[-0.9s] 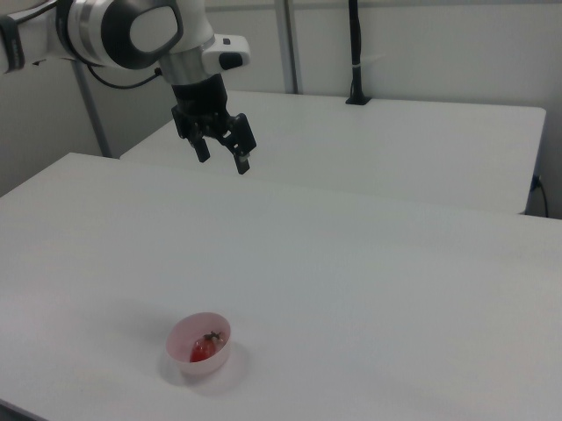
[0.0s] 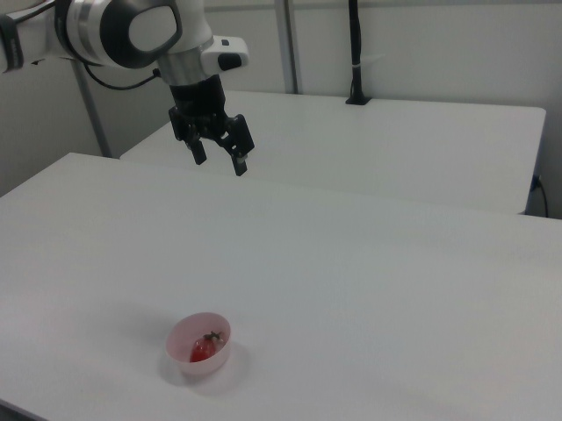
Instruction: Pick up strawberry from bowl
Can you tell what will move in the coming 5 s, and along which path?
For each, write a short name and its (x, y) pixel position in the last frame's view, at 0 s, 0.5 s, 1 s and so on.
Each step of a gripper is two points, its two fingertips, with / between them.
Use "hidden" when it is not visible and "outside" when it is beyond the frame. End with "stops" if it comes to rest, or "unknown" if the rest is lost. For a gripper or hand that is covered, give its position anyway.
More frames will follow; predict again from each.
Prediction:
red strawberry: (203, 352) (203, 352) (203, 352) (203, 352) (202, 352) (201, 352) (207, 346) (225, 328) (243, 309) (289, 320) (326, 334)
gripper: (242, 173)/(205, 163) (224, 212)/(178, 206) (207, 305)/(178, 298) (211, 334)/(189, 328) (216, 343)/(195, 336) (217, 353)/(195, 346) (214, 350)/(198, 344) (216, 309)/(199, 304) (249, 303)/(232, 297) (317, 322)/(299, 316) (342, 332)/(321, 326)

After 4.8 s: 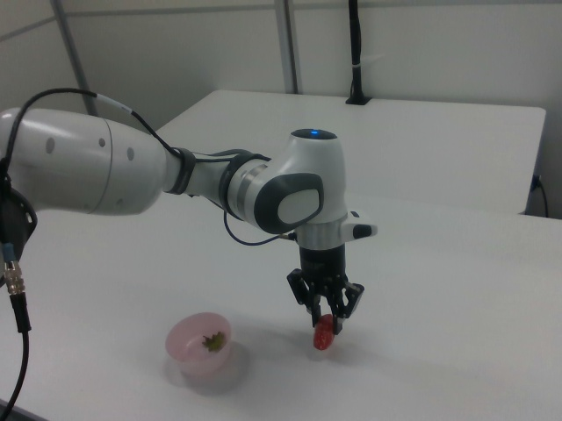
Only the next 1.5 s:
gripper: (338, 332)/(320, 326) (354, 324)/(315, 311) (325, 264)/(290, 248) (245, 204)/(215, 189)

